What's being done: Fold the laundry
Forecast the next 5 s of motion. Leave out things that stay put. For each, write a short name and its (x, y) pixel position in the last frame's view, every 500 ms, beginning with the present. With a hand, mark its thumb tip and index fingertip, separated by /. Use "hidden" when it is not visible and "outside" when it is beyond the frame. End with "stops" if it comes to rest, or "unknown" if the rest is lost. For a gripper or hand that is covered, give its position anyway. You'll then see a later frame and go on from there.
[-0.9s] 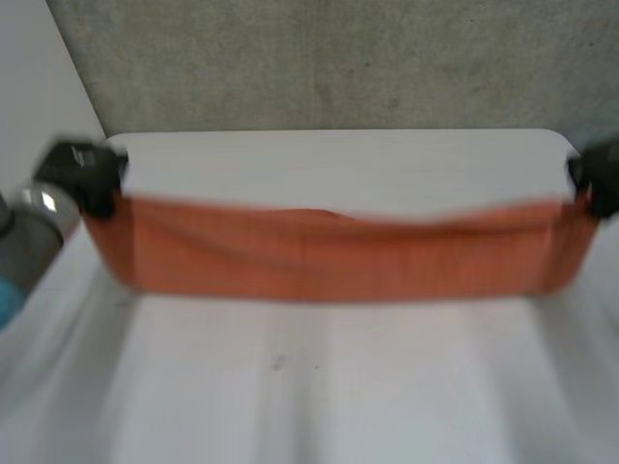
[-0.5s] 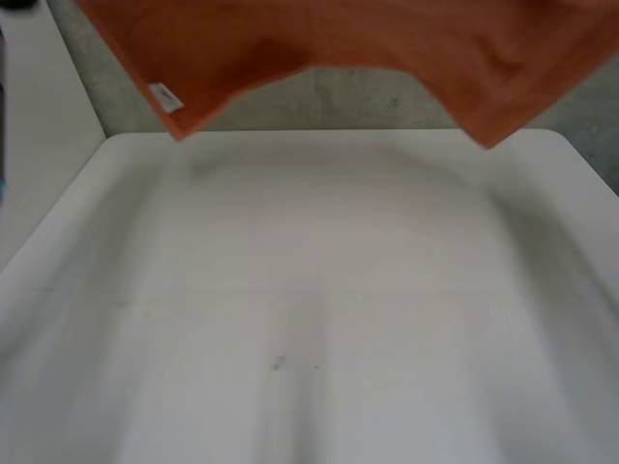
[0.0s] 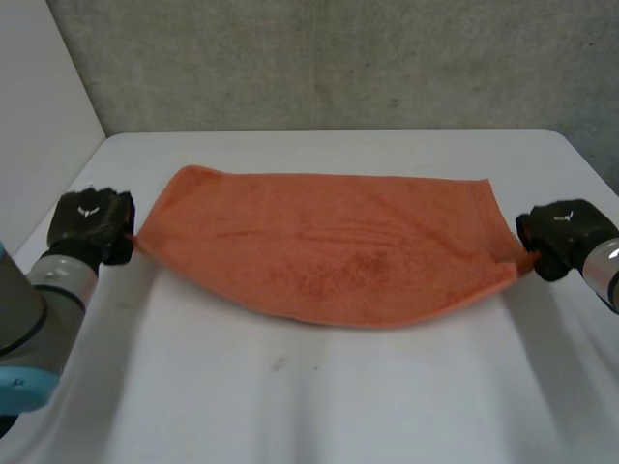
orange towel: (339, 246) (339, 292) (339, 269) (340, 265) (350, 266) (396, 274) (401, 275) (354, 276) (335, 283) stops
left robot hand: (126, 253)/(132, 234) (100, 305)/(113, 282) (155, 235)/(167, 199) (182, 227)/(199, 148) (176, 248)/(188, 156) (174, 256)/(182, 164) (171, 260)/(178, 168) (171, 260)/(179, 168) (191, 265)/(204, 171) (209, 269)/(225, 173) (186, 258)/(196, 161)
right robot hand: (542, 271)/(529, 249) (604, 319)/(584, 300) (546, 248)/(535, 220) (536, 255)/(528, 188) (552, 296)/(535, 226) outside outside (350, 251)/(312, 202) (358, 312)/(322, 261) (415, 307)/(396, 278) (282, 353)/(243, 313)

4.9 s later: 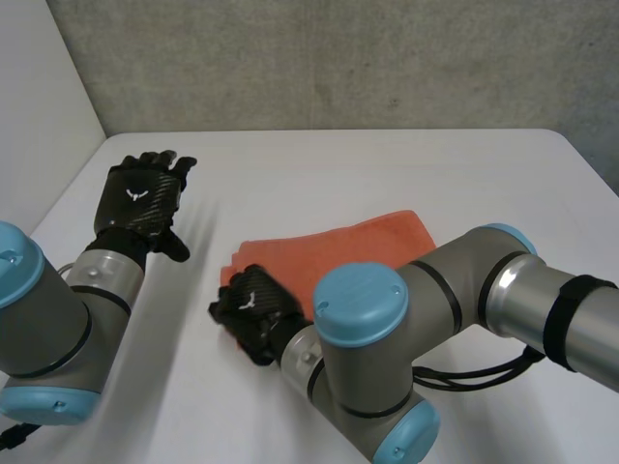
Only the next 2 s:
orange towel: (337, 283) (337, 283) (326, 282) (305, 284) (295, 289)
left robot hand: (185, 257)/(194, 160) (189, 261)/(200, 165) (191, 263)/(202, 166) (199, 256)/(211, 158) (214, 248)/(228, 148)
right robot hand: (257, 360)/(215, 317) (381, 328)/(357, 296) (412, 291)/(395, 263) (344, 275)/(316, 223) (338, 291)/(307, 211)

